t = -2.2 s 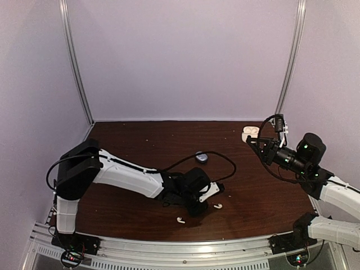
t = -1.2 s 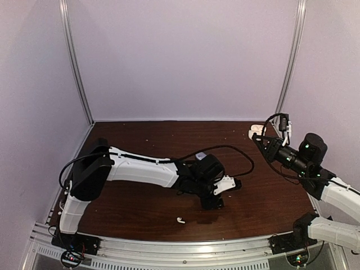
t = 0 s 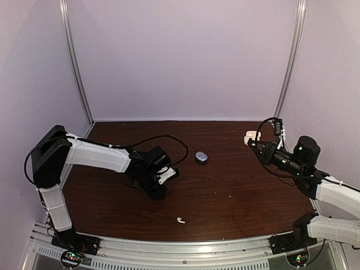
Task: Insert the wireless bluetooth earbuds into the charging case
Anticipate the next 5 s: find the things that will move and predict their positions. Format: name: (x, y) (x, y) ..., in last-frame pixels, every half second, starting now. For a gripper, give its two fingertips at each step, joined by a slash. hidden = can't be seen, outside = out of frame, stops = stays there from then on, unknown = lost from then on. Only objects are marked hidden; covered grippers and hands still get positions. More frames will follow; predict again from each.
white charging case: (252, 138) (251, 139) (250, 139) (250, 140) (250, 141) (238, 146) (227, 148) (224, 148) (220, 149) (221, 147) (224, 145)
white earbud: hidden hidden (157, 198) (157, 198) (158, 198) (167, 162) (175, 137) (196, 140) (208, 140) (214, 140) (217, 138)
robot's left gripper: (161, 196)/(163, 199) (155, 195)/(160, 200) (161, 195)/(164, 199) (160, 196)/(162, 200) (160, 196)/(162, 199) (171, 159)/(173, 162) (174, 136)/(176, 139) (199, 141)/(201, 145) (209, 138)/(211, 142) (214, 138)/(216, 142) (216, 136)/(218, 140)
robot's right gripper: (249, 142)/(251, 142) (247, 143)/(249, 143) (247, 144)/(249, 144) (247, 144)/(249, 144) (247, 145)/(249, 145) (241, 148)/(243, 146) (223, 156)/(225, 151) (219, 157)/(222, 151) (215, 157)/(218, 152) (216, 155)/(219, 150) (218, 153)/(221, 148)

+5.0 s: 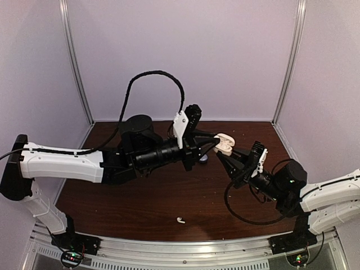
white charging case: (224, 145) (226, 142) (227, 141) (230, 145) (220, 165) (210, 185) (209, 190) (208, 191) (208, 191) (206, 191) (205, 191)
white earbud: (217, 138) (217, 136) (219, 137) (221, 141) (210, 165) (200, 188) (199, 194) (198, 196) stops
robot's left gripper: (216, 136)/(218, 140) (216, 134)/(220, 139) (215, 137)/(224, 147) (191, 134)/(205, 162) (185, 146)/(187, 184) (190, 157)/(184, 197) (195, 157)/(189, 197) (200, 161)/(193, 200) (202, 163)/(194, 201) (204, 164)/(197, 200) (207, 165)/(200, 201)
robot's right gripper: (218, 153)/(221, 148) (220, 150)/(224, 145) (221, 149)/(225, 145) (226, 151)/(230, 146) (216, 176)/(215, 169) (212, 195)/(210, 188) (211, 201)/(209, 194) (211, 201)/(208, 195) (210, 201)/(207, 195) (209, 202)/(206, 195) (207, 203)/(204, 196)

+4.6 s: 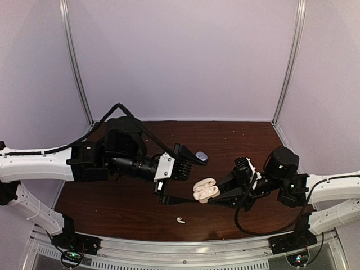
white charging case: (206, 190) (204, 192) (202, 193) (201, 193) (203, 190) (206, 182) stops
white earbud: (198, 195) (197, 197) (195, 199) (196, 197) (197, 194) (199, 185) stops
robot's left gripper: (205, 164)/(198, 200) (208, 166)/(201, 201) (210, 170)/(203, 205) (215, 172)/(209, 207) (218, 168)/(213, 203) (209, 145)/(205, 188) (196, 161)/(193, 185) (195, 172)/(194, 184) (198, 176)/(198, 184) (199, 176)/(199, 182) (202, 175)/(202, 178)
robot's right gripper: (208, 202)/(206, 195) (206, 202)/(204, 196) (204, 205)/(202, 198) (203, 206)/(201, 199) (204, 201)/(202, 194) (206, 192)/(205, 186) (208, 189)/(206, 184) (205, 189)/(205, 184) stops

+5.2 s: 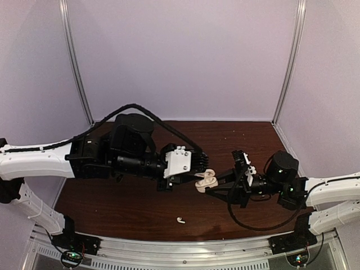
white charging case: (206, 181) (219, 169) (224, 168) (226, 168) (226, 168) (227, 168) (227, 168) (227, 168) (228, 168) stops
white earbud: (200, 183) (214, 170) (219, 169) (221, 168) (222, 169) (222, 169) (222, 169) (222, 169) (223, 168) stops
robot's left gripper: (203, 170)/(202, 179) (177, 161)/(183, 180) (171, 205)/(178, 211) (173, 220)/(176, 223) (183, 219)/(185, 220) (184, 208)/(190, 214) (187, 207)/(194, 214) (184, 210)/(189, 215) (183, 211)/(187, 216) stops
robot's right gripper: (206, 189)/(205, 184) (218, 178)/(219, 173) (224, 175)/(225, 170) (224, 176)/(226, 172) (225, 175)/(227, 171) stops

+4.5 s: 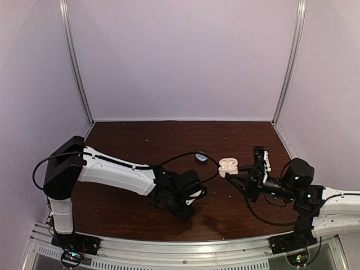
white charging case: (228, 168) (229, 166) (229, 166) (225, 162) (221, 159) (217, 158) (213, 158) (214, 157) (215, 155) stops
white earbud: (223, 168) (225, 166) (224, 166) (220, 163) (217, 159) hidden hidden hidden hidden hidden hidden
white earbud: hidden hidden hidden hidden (201, 149) (209, 151) (218, 153) (221, 153) (222, 151) (223, 151) (225, 152)
robot's left gripper: (184, 212)/(188, 216) (183, 211)/(186, 213) (182, 186)/(185, 189) (183, 145)/(186, 148) (203, 150)/(205, 155) (216, 151)/(217, 155) (218, 151)/(220, 155) (220, 151)/(222, 155) (221, 149)/(223, 153) (221, 149)/(224, 153) (225, 150)/(228, 155)
robot's right gripper: (226, 176)/(228, 172) (227, 175)/(229, 171) (226, 174)/(228, 170) (222, 173)/(225, 168) (215, 166)/(218, 160) (208, 167)/(210, 161) (207, 166)/(209, 161) (207, 165)/(209, 159) (209, 163)/(211, 158) stops

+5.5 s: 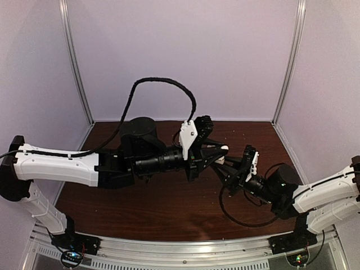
white charging case: (217, 154) (225, 156) (237, 154) (239, 156) (241, 156) (244, 155) (244, 155) (244, 156) (244, 155) stops
white earbud: hidden (221, 156) (233, 154) (235, 156) (237, 156) (239, 154) stops
white earbud: (224, 148) (196, 164) (156, 219) (150, 231) hidden hidden hidden hidden hidden hidden hidden
robot's left gripper: (224, 146)/(227, 152) (186, 159)/(188, 163) (162, 211)/(165, 215) (160, 204)/(166, 211) (142, 223)/(149, 238) (144, 220)/(149, 235) (153, 214)/(157, 224) (152, 221)/(156, 229) (152, 223)/(154, 229) stops
robot's right gripper: (211, 162)/(214, 157) (227, 160)/(230, 155) (233, 161)/(236, 157) (235, 164)/(238, 160) (237, 164)/(240, 160) (240, 162)/(242, 158) (239, 163)/(242, 159) (239, 163)/(242, 160) (240, 163)/(243, 159) stops

